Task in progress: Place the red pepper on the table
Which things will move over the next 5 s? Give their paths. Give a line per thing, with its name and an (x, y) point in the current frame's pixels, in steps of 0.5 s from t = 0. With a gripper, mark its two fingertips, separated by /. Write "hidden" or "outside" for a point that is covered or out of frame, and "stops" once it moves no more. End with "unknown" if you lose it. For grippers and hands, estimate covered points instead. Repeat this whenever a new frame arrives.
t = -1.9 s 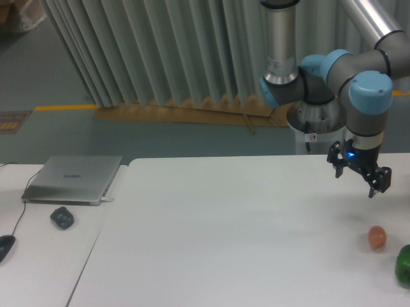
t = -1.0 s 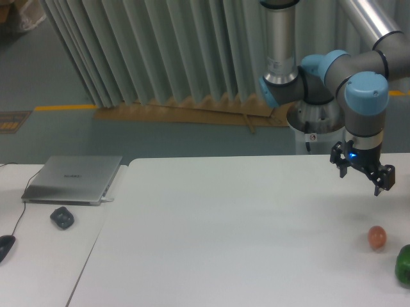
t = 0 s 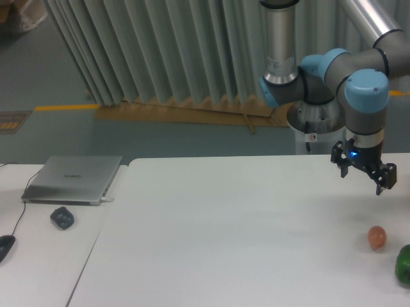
gripper: (378, 192)/(345, 176) (380, 193)/(346, 177) (383, 192)/(348, 178) outside outside outside outside outside outside outside outside

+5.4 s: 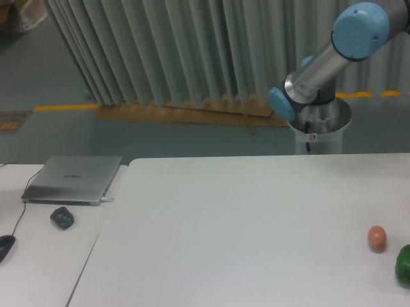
red pepper: hidden hidden hidden hidden hidden hidden (376, 228) (341, 226) (335, 229) (330, 231) (330, 231)
gripper: outside outside outside outside outside outside (391, 229)/(368, 228) (347, 225)/(327, 222) (341, 224)/(323, 218) (346, 230)/(321, 220) (353, 230)/(321, 219)

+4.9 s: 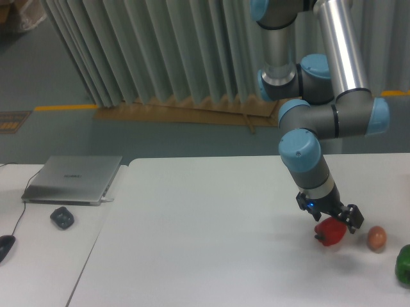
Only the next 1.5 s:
gripper: (353, 230)/(321, 219) (366, 227)/(332, 212) (371, 224)/(341, 205) (371, 224)/(340, 205)

